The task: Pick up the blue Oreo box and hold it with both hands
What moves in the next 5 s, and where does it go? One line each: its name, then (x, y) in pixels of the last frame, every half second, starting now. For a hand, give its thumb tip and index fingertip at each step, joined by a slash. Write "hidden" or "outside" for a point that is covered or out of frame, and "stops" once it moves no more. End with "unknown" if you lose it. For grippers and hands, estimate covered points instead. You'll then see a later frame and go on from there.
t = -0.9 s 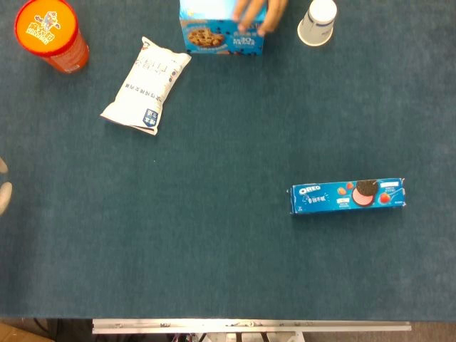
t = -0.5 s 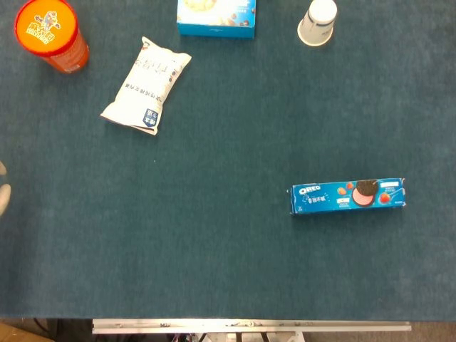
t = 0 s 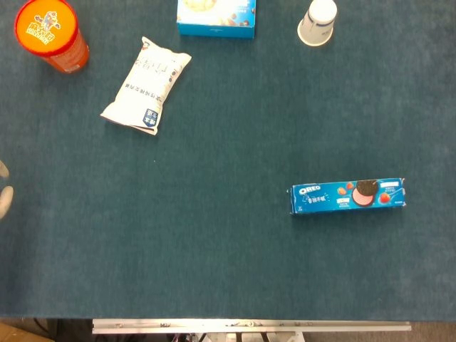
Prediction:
blue Oreo box: (348, 196) (348, 196) (348, 196) (348, 196) (348, 196) (349, 198) (350, 198) (346, 187) (335, 169) (315, 153) (287, 146)
left robot hand: (9, 188)/(7, 175) (13, 190)/(11, 177) (9, 194)/(7, 181) (7, 196)/(5, 184) (4, 197)/(1, 186) (2, 198)/(0, 187) (4, 199)/(1, 188) (8, 199)/(5, 188) (49, 200)/(47, 176) (111, 206)/(116, 155) (153, 193)/(163, 133)
right robot hand: outside (448, 209)/(440, 150) (423, 214)/(408, 158) (404, 216)/(387, 162) (389, 217)/(371, 168) (383, 217)/(370, 181) (382, 216)/(374, 183) (377, 206)/(372, 173) (367, 187)/(362, 153) (349, 169)/(341, 135) (322, 162)/(312, 127)

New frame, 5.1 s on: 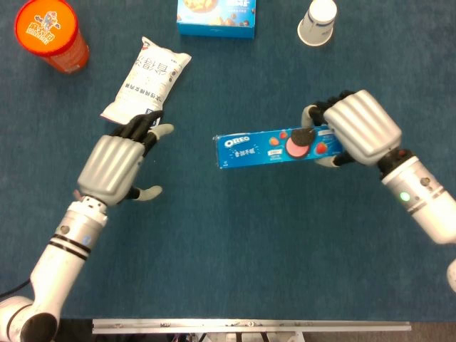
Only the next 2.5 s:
blue Oreo box: (281, 145) (262, 144) (253, 146) (243, 144) (240, 148) (240, 151)
left robot hand: (160, 189)/(172, 128) (177, 187)/(190, 123) (191, 183)/(201, 113) (201, 182)/(209, 113) (203, 178)/(206, 135) (204, 172)/(200, 140)
right robot hand: (316, 160)/(306, 126) (296, 157)/(286, 125) (287, 160)/(277, 127) (276, 158)/(266, 125) (274, 162)/(264, 129) (273, 165)/(262, 133)

